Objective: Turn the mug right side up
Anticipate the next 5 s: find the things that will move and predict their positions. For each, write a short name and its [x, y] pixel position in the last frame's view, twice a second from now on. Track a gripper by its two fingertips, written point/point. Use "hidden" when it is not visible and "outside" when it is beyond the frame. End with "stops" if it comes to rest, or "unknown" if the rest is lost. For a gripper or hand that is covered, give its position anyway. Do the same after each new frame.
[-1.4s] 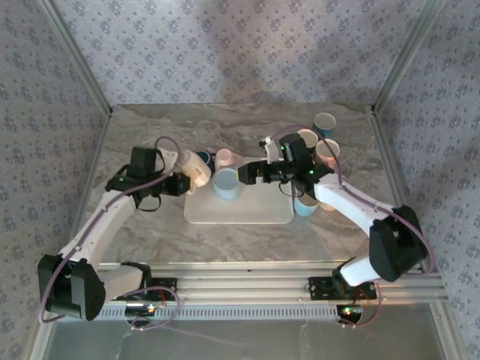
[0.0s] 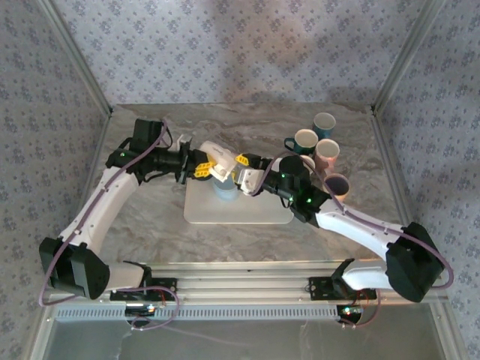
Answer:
white mug: [219, 160] [233, 153] [247, 147] [261, 140] [262, 139] [263, 137] [262, 138] [261, 138] [263, 137] stops
robot's left gripper: [214, 167]/[214, 166] [216, 163]/[217, 161] [213, 165]/[217, 153] [189, 162]/[198, 154] [184, 166]/[195, 160] [185, 168]/[196, 162] [189, 171]/[200, 168] [188, 166]/[200, 167] [189, 167]/[201, 168] [187, 168]/[201, 169] [183, 175]/[203, 175]
robot's right gripper: [232, 172]/[236, 159] [235, 162]/[235, 161] [240, 164]/[241, 163] [276, 143]/[276, 143] [274, 143]/[275, 143] [274, 139]/[274, 139] [272, 141]/[273, 141] [272, 140]/[273, 141] [270, 137]/[274, 139] [270, 133]/[277, 137] [274, 142]/[285, 146]

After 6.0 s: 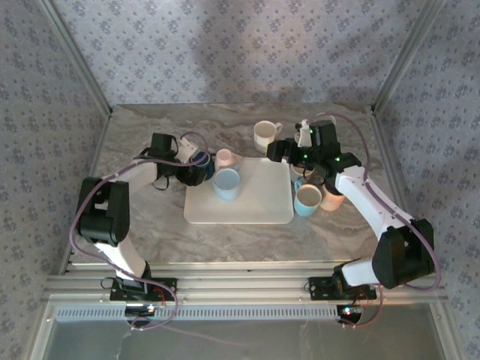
dark blue mug: [202, 165] [204, 165] [203, 165] [195, 164] [188, 163] [195, 163] [204, 163] [209, 165] [229, 163] [252, 161] [295, 155]
robot's left gripper: [185, 163]/[203, 175] [197, 154]/[212, 168] [199, 154]/[211, 167] [182, 151]/[198, 162] [167, 152]/[184, 151] [183, 162]/[193, 149] [197, 163]/[206, 148] [203, 166]/[211, 150] [204, 167]/[212, 148] [182, 162]/[190, 142] [184, 161]/[201, 157]
robot's right gripper: [269, 151]/[290, 155] [271, 151]/[291, 158] [274, 148]/[292, 157] [275, 155]/[296, 157] [250, 171]/[271, 153] [228, 183]/[238, 156] [224, 172]/[231, 152] [223, 163]/[226, 153] [226, 155]/[227, 154] [264, 158]/[266, 156] [309, 161]/[310, 161]

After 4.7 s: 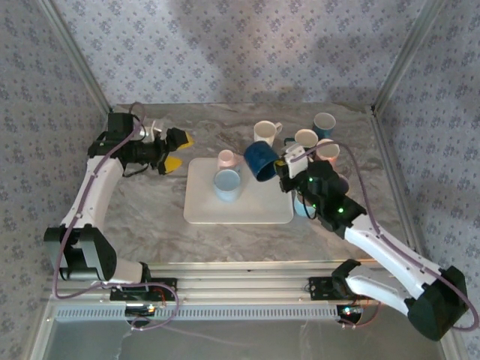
dark blue mug: [262, 160] [314, 155] [357, 166] [356, 164] [355, 162] [353, 163] stops
robot's left gripper: [182, 162]/[192, 143] [183, 161]/[202, 163] [204, 164]/[222, 181] [210, 163]/[227, 184] [211, 164]/[228, 185] [212, 165]/[228, 185] [212, 164]/[228, 185] [207, 162]/[226, 180] [200, 180]/[222, 191] [194, 185]/[215, 181] [201, 178]/[222, 180]
robot's right gripper: [277, 160]/[279, 159] [325, 163]/[327, 164] [363, 178]/[364, 179] [368, 170]/[369, 171] [361, 172]/[362, 173] [354, 168]/[356, 173] [351, 162]/[357, 173] [356, 149]/[366, 163] [287, 168]/[302, 166] [240, 190]/[260, 194] [233, 170]/[253, 177]

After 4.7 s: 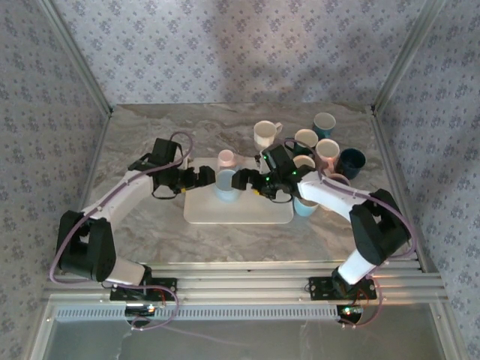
pale pink mug: [228, 162] [228, 162] [228, 162] [228, 162] [228, 162] [228, 162] [228, 162] [228, 162] [228, 162] [229, 162] [217, 153]
robot's left gripper: [194, 187]/[214, 180] [206, 173]/[226, 176] [212, 152]/[231, 163] [222, 149]/[236, 157] [225, 151]/[235, 157] [222, 149]/[231, 153] [221, 150]/[230, 154] [222, 151]/[236, 159] [224, 153]/[236, 160] [225, 152]/[235, 157] [207, 139]/[217, 140]
robot's right gripper: [233, 185]/[254, 192] [239, 167]/[259, 176] [248, 167]/[267, 177] [253, 169]/[272, 179] [255, 168]/[274, 178] [257, 168]/[276, 179] [258, 168]/[277, 179] [258, 168]/[277, 179] [259, 168]/[279, 179] [261, 169]/[280, 180] [258, 167]/[276, 175]

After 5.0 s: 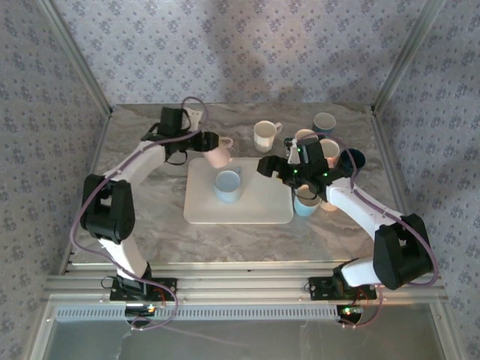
pale pink mug: [217, 153] [199, 140] [204, 143] [209, 146] [211, 147] [229, 147] [235, 142] [236, 134] [238, 134] [240, 138] [242, 142]
robot's left gripper: [207, 139]/[218, 140] [187, 133]/[193, 125] [190, 141]/[193, 130] [198, 144]/[201, 133] [199, 143]/[202, 130] [178, 150]/[190, 140] [174, 165]/[190, 164] [176, 167]/[192, 167] [178, 170]/[195, 171] stops
robot's right gripper: [258, 167]/[276, 176] [252, 156]/[264, 163] [237, 152]/[243, 159] [220, 147]/[224, 153] [218, 143]/[218, 143] [235, 149]/[236, 150] [239, 145]/[240, 145] [233, 131]/[234, 131] [235, 131]/[236, 131] [236, 137]/[237, 137] [237, 142]/[239, 141]

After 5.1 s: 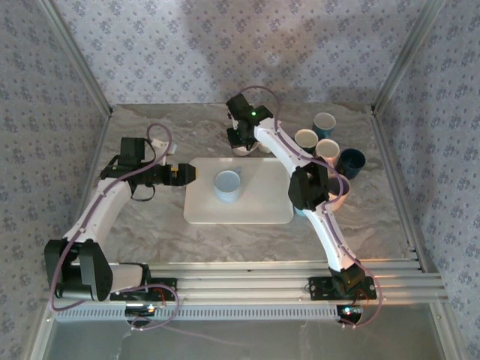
robot's left gripper: [179, 173]/[197, 174] [179, 175]/[197, 174] [178, 175]/[196, 174] [187, 185]/[205, 179] [194, 195]/[208, 182] [202, 196]/[217, 182] [209, 189]/[218, 180] [213, 183]/[218, 178] [212, 183]/[216, 179] [211, 185]/[215, 182] [210, 185]/[213, 183]
robot's right gripper: [237, 142]/[239, 142] [233, 141]/[241, 139] [228, 139]/[241, 135] [246, 150]/[261, 152] [244, 180]/[258, 190] [231, 182]/[242, 194] [227, 179]/[236, 190] [228, 179]/[238, 189] [241, 172]/[251, 179] [249, 177]/[257, 170] [246, 184]/[247, 170]

